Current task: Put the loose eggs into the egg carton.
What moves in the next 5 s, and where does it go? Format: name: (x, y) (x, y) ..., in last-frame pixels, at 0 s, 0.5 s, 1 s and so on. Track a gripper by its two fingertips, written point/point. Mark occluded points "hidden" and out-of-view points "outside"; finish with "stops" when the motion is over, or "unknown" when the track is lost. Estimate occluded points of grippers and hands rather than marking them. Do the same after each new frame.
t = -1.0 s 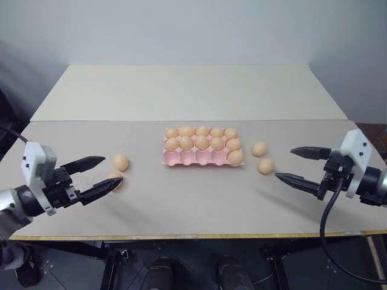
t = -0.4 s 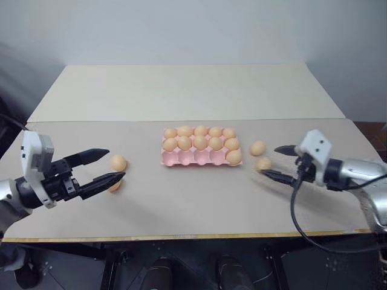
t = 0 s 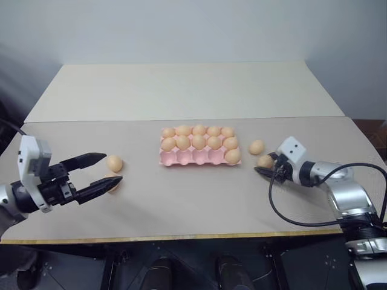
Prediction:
light brown egg: (265, 163) (246, 135) (216, 155) (213, 155) (213, 155) (213, 155) (212, 155) (212, 155) (214, 155) stops
light brown egg: (256, 147) (255, 145) hidden (254, 146) (253, 146) (255, 144) (237, 120) (197, 153) stops
left gripper: (107, 155)/(123, 177) (105, 151)/(122, 175) (106, 155)/(122, 177) (88, 149)/(108, 169) (95, 148)/(112, 170) (95, 152)/(112, 174) (95, 149)/(112, 172) (97, 148)/(114, 170) (88, 156)/(105, 177) (88, 168)/(110, 182) (106, 177)/(119, 181)
right gripper: (266, 155)/(254, 168) (248, 126)/(236, 143) (221, 149)/(206, 155) (285, 147)/(268, 169) (275, 133)/(258, 152) (260, 137)/(246, 147) (238, 111)/(223, 127) (200, 146)/(184, 154) (264, 141)/(247, 161) (272, 143)/(256, 164) (272, 139)/(255, 161)

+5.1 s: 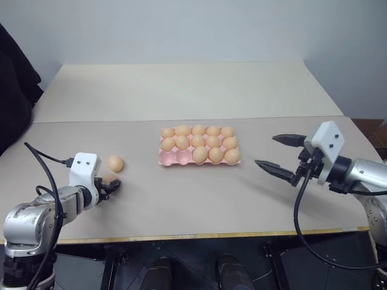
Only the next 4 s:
light brown egg: (109, 182) (135, 151) (161, 152) (167, 156) (169, 157) (170, 157) (171, 157) hidden (165, 158)
light brown egg: (115, 163) hidden hidden (116, 163) (117, 163) (119, 162) (129, 149) (167, 146) (182, 155)
left gripper: (109, 178)/(120, 181) (132, 145)/(148, 153) (129, 142)/(147, 154) (98, 141)/(119, 156) (75, 158)/(98, 174) (99, 155)/(120, 164) (126, 145)/(142, 151) (166, 137)/(180, 149) (144, 127)/(161, 142)
right gripper: (272, 138)/(255, 161) (279, 133)/(260, 155) (278, 132)/(257, 153) (279, 131)/(257, 151) (276, 132)/(256, 154) (277, 128)/(257, 150) (281, 126)/(260, 148) (287, 126)/(264, 145) (287, 126)/(264, 145)

